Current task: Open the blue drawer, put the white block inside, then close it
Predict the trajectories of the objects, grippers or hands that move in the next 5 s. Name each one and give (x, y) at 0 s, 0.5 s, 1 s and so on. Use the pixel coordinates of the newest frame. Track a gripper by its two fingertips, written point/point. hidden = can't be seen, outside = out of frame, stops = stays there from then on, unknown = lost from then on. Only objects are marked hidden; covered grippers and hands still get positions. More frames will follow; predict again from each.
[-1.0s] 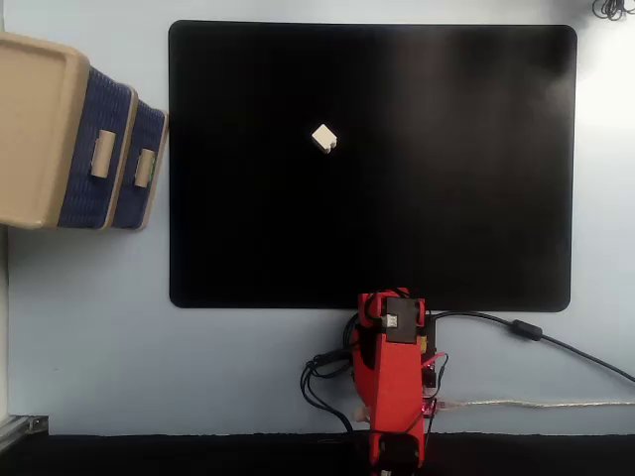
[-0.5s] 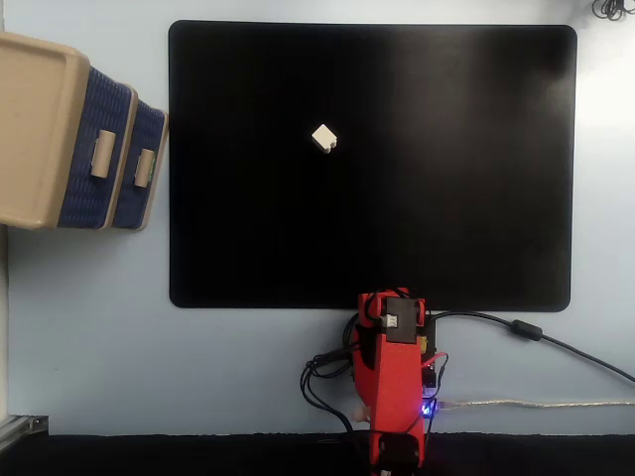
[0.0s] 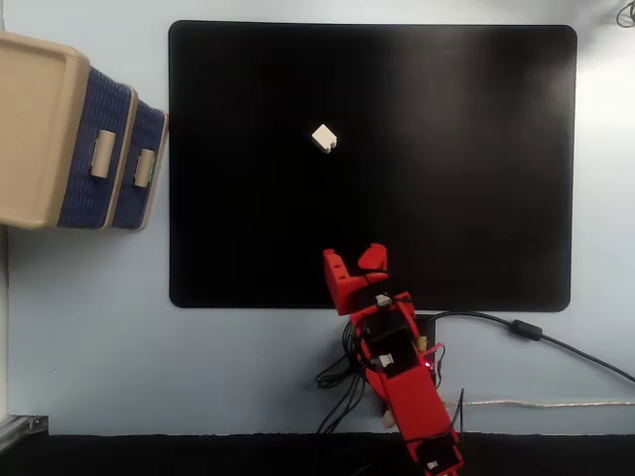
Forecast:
blue drawer with beige handle: (103, 158) (103, 158) (103, 158) (103, 158) (106, 158) (125, 160) (156, 169) (169, 173) stops
red gripper: (327, 252)/(378, 246) (199, 207)/(214, 215) (155, 167)/(170, 173) (144, 160)/(156, 166) (144, 162)/(150, 166) (168, 165)/(174, 171) (219, 179)/(228, 186) (265, 171)/(297, 165) (297, 136)/(336, 113) (302, 146)/(334, 119) (313, 146)/(331, 127)

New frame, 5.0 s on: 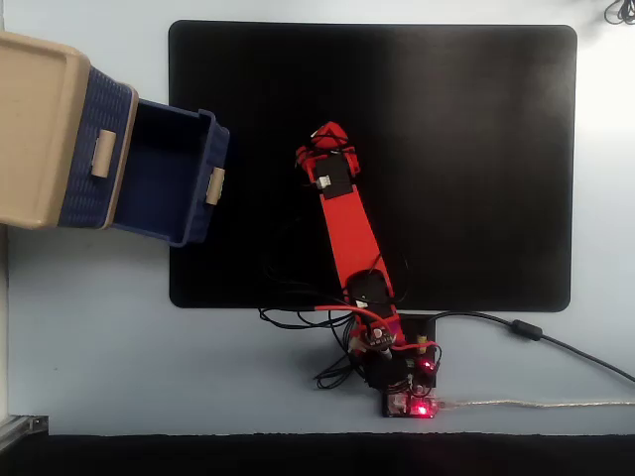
white block: (324, 138) (250, 156) (177, 175) (163, 174) hidden hidden hidden hidden hidden hidden hidden
blue drawer with beige handle: (169, 173) (169, 173) (169, 173) (169, 173) (169, 173) (169, 173) (109, 159) (104, 158) stops
red gripper: (313, 146)/(331, 127) (234, 162)/(264, 151) (156, 177)/(196, 175) (142, 172)/(183, 174) (181, 178)/(236, 176) (227, 173)/(265, 168) (140, 157)/(180, 158) (235, 130)/(278, 138) (352, 189)/(379, 189) (378, 239)/(397, 237) (379, 281)/(394, 279)

